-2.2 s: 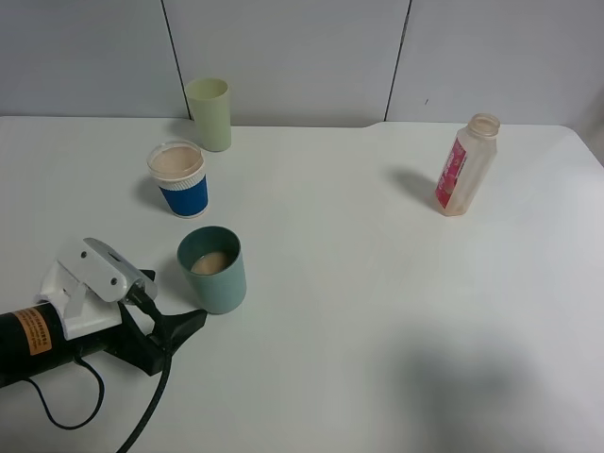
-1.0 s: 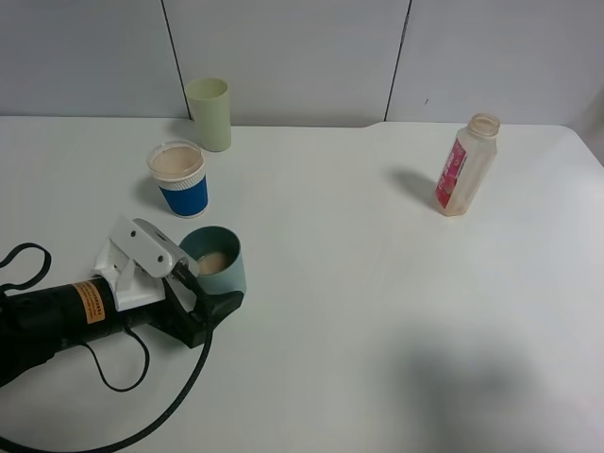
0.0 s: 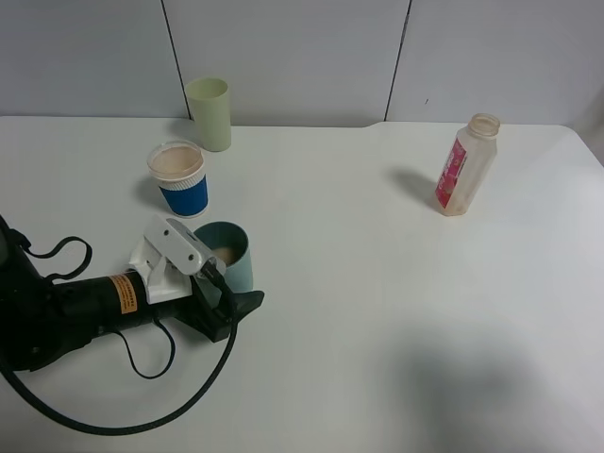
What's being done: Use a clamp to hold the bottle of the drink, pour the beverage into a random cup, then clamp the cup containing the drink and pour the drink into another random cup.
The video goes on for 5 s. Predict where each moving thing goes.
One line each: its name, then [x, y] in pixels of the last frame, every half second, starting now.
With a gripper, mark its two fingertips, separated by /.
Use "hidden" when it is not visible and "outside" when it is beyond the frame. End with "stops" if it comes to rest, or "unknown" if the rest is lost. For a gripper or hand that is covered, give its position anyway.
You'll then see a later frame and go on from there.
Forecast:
teal cup: [224, 264] [228, 261] [234, 257] [238, 254] [239, 250] [226, 242] [199, 233] [152, 219] [108, 203] [52, 176] [55, 150]
black two-finger gripper: [264, 293]/[210, 251] [267, 290]/[215, 248] [272, 280]/[221, 241] [275, 273]/[226, 237] [272, 271]/[227, 240] [259, 263]/[213, 235] [235, 252]/[184, 227] [190, 237]/[135, 217] [149, 219]/[92, 201] [98, 193]/[38, 173] [102, 173]/[42, 144]

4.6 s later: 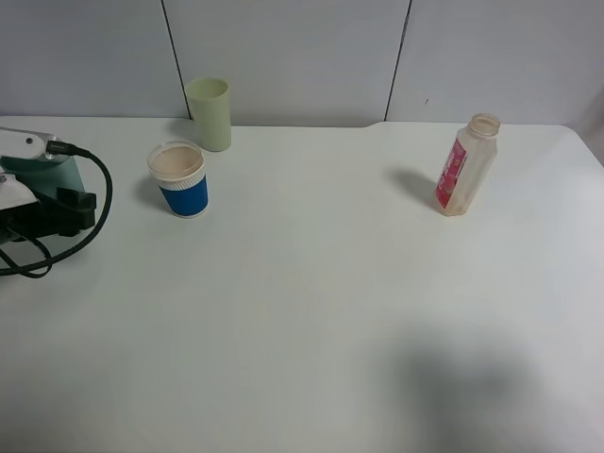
teal cup: [48, 174] [58, 141] [53, 134] [54, 129] [74, 125] [87, 119] [99, 121] [105, 125] [108, 117] [116, 116] [119, 117]
black two-finger gripper: [96, 197]/[35, 170] [104, 164]/[45, 135] [96, 157]/[42, 126] [97, 151]/[42, 121] [116, 146]/[64, 114] [128, 141]/[78, 108] [138, 144]/[92, 108] [142, 150]/[100, 111] [143, 141]/[102, 102] [151, 142]/[112, 98] [152, 145]/[116, 98]

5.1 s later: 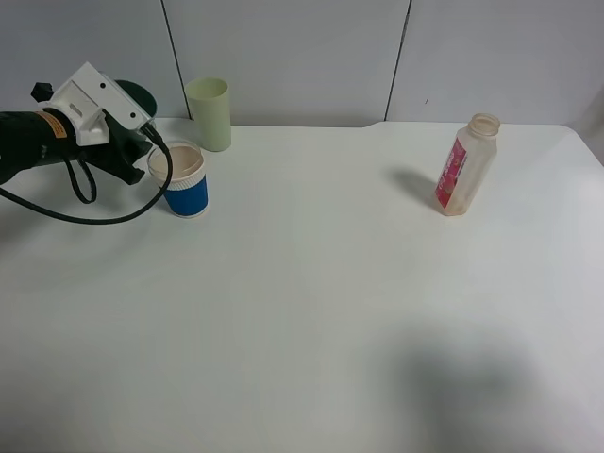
black two-finger gripper: [152, 145]/[116, 98] [152, 134]/[118, 87] [151, 137]/[120, 88] [150, 140]/[124, 87] [148, 143]/[127, 86] [146, 144]/[128, 86] [143, 145]/[129, 87] stops

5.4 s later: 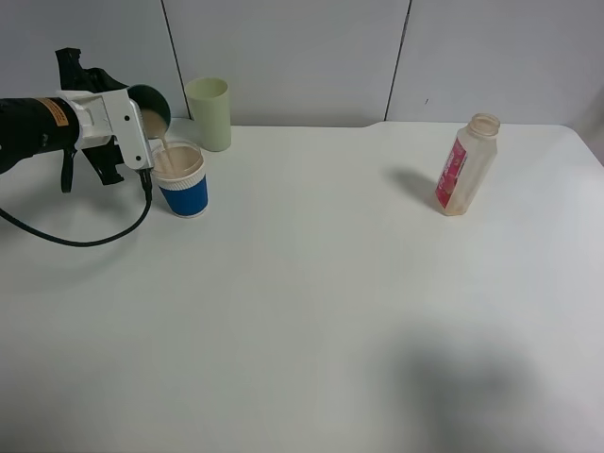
teal cup: [129, 111] [129, 111] [132, 112] [134, 110] [136, 107] [138, 104] [139, 102] [140, 100] [141, 96] [143, 91] [144, 88]
black two-finger gripper: [140, 144]/[131, 87] [140, 144]/[131, 87] [138, 145]/[134, 87] [137, 142]/[136, 82] [137, 139]/[137, 77] [137, 136]/[139, 72] [137, 134]/[140, 70] [137, 132]/[140, 67] [138, 127]/[141, 62] [139, 121]/[142, 55] [139, 118]/[142, 50]

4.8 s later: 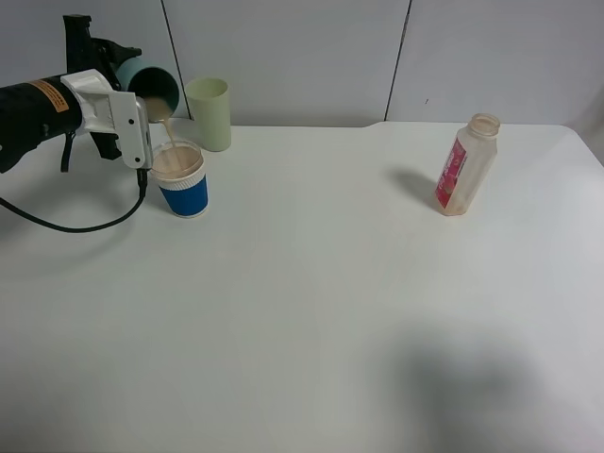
teal cup: [143, 88] [145, 87] [145, 85] [145, 83] [146, 77] [146, 71] [146, 71] [146, 70] [145, 69] [129, 57] [115, 60]
black two-finger gripper: [140, 118]/[142, 51] [138, 117]/[143, 49] [138, 115]/[144, 47] [137, 112]/[144, 43] [138, 106]/[144, 35] [138, 100]/[143, 26] [138, 100]/[143, 26] [138, 100]/[143, 26] [140, 100]/[141, 25] [149, 86]/[121, 25] [151, 87]/[107, 41]

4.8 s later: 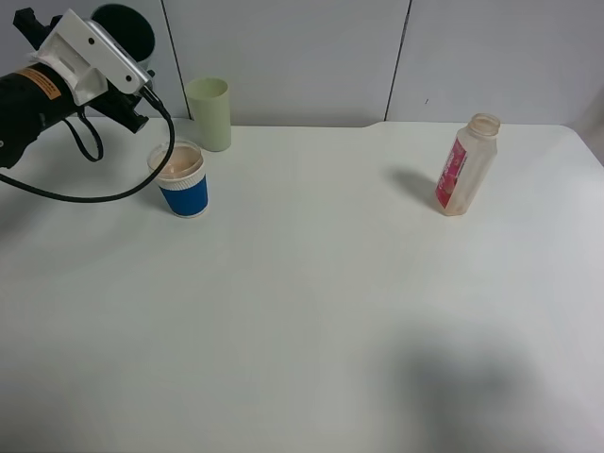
teal cup: [116, 47] [113, 74] [91, 93] [68, 112] [45, 130] [59, 145] [65, 151] [69, 151] [72, 149] [78, 155] [80, 158]
black two-finger gripper: [154, 74]/[106, 26] [148, 102]/[107, 56] [129, 116]/[82, 80] [111, 129]/[57, 105] [92, 143]/[32, 129] [101, 156]/[45, 142] [105, 160]/[50, 146] [107, 159]/[54, 146] [109, 158]/[57, 144] [114, 165]/[62, 150] [116, 167]/[63, 153]

